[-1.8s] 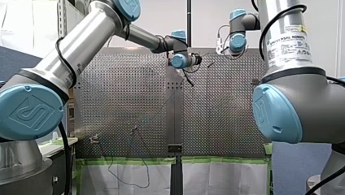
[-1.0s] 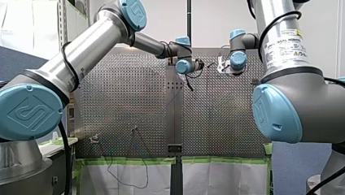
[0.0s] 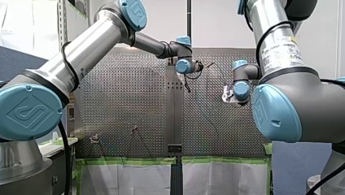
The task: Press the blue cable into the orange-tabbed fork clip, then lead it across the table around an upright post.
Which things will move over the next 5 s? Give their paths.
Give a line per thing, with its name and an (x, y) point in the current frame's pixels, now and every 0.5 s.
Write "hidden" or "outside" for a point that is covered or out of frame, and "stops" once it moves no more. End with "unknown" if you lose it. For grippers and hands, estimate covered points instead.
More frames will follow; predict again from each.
blue cable: (163, 128) (166, 128) (168, 127) (170, 125) (172, 121) (175, 117) (176, 115) stops
robot's left gripper: (201, 66) (200, 67) (199, 68) (197, 71) (196, 73) (196, 73) (197, 66) (200, 66) (203, 56) (207, 51) (208, 55)
robot's right gripper: (244, 101) (248, 122) (249, 140) (250, 142) (252, 146) (255, 160) (256, 179) (256, 184) stops

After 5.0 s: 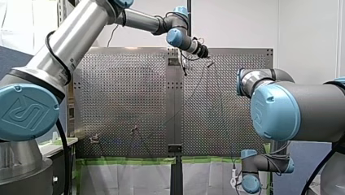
blue cable: (178, 114) (178, 114) (178, 114) (178, 114) (178, 114) (178, 114) (178, 114) (178, 114) (178, 114) (176, 111) (174, 108)
robot's left gripper: (208, 55) (207, 62) (205, 62) (203, 57) (202, 54) (204, 53) (208, 54) (207, 64) (209, 62) (202, 66) (201, 52)

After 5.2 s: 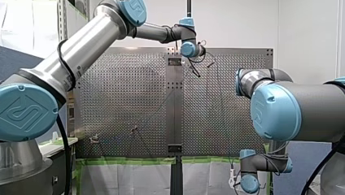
blue cable: (174, 107) (174, 110) (174, 113) stops
robot's left gripper: (202, 50) (200, 54) (199, 61) (201, 65) (204, 69) (203, 68) (206, 65) (208, 61) (208, 61) (204, 61) (200, 62)

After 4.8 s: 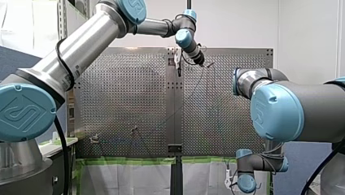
robot's left gripper: (202, 62) (200, 62) (201, 54) (197, 43) (192, 33) (187, 22) (187, 31) (189, 48) (186, 57) (184, 66) (181, 74)
robot's right gripper: (247, 185) (247, 185) (247, 184) (245, 182) (245, 182) (245, 181) (244, 181) stops

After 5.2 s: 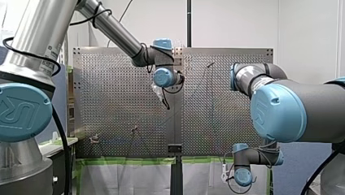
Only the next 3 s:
robot's left gripper: (180, 77) (177, 85) (170, 92) (160, 99) (157, 103) stops

